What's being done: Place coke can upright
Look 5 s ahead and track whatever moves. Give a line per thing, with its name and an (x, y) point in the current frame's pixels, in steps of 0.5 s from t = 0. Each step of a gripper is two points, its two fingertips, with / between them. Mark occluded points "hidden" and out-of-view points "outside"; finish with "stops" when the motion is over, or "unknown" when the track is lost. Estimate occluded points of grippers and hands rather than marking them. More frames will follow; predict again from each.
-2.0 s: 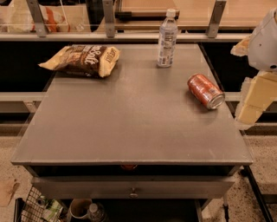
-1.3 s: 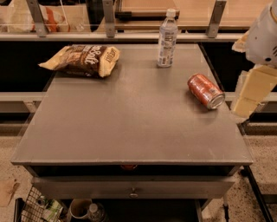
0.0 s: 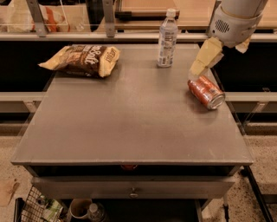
robot gripper: (192, 79)/(242, 52) (188, 76)/(246, 58) (187, 79)/(247, 65) (185, 81)/(244, 71) (177, 78)/(236, 70) (169, 75)/(228, 70) (167, 77)/(225, 72) (167, 77)/(225, 68) (166, 76)/(226, 65) stops

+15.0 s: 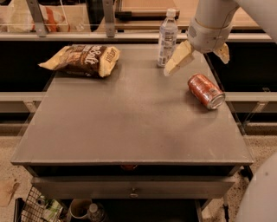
red coke can: (206, 91) (206, 91) (206, 91) (206, 91) (206, 91) (206, 91) (206, 91) (207, 91) (209, 91) (210, 78) (211, 69)
robot gripper: (166, 75)/(226, 63) (168, 73)/(227, 60) (174, 74)/(231, 62) (180, 76)/(236, 67) (187, 78)/(241, 72) (185, 79)/(237, 76) (183, 80)/(232, 79) (187, 86)/(223, 83) (194, 88)/(214, 83) (194, 76)/(210, 70) (197, 65)/(210, 60)

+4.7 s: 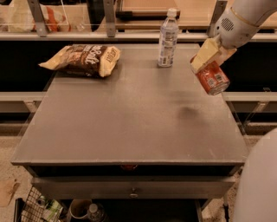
red coke can: (210, 74) (211, 67) (211, 63) (209, 62) (211, 64) (203, 76) (193, 83) (185, 87) (181, 92) (178, 97) (176, 100)
robot gripper: (193, 72)/(209, 66) (198, 62)/(210, 57) (201, 57)/(210, 52) (201, 55)/(210, 51) (203, 57)/(211, 52) (194, 71)/(201, 62) (184, 80)/(193, 69) (175, 86)/(187, 73) (171, 91)/(185, 77) (167, 97)/(182, 82) (165, 100)/(181, 85)

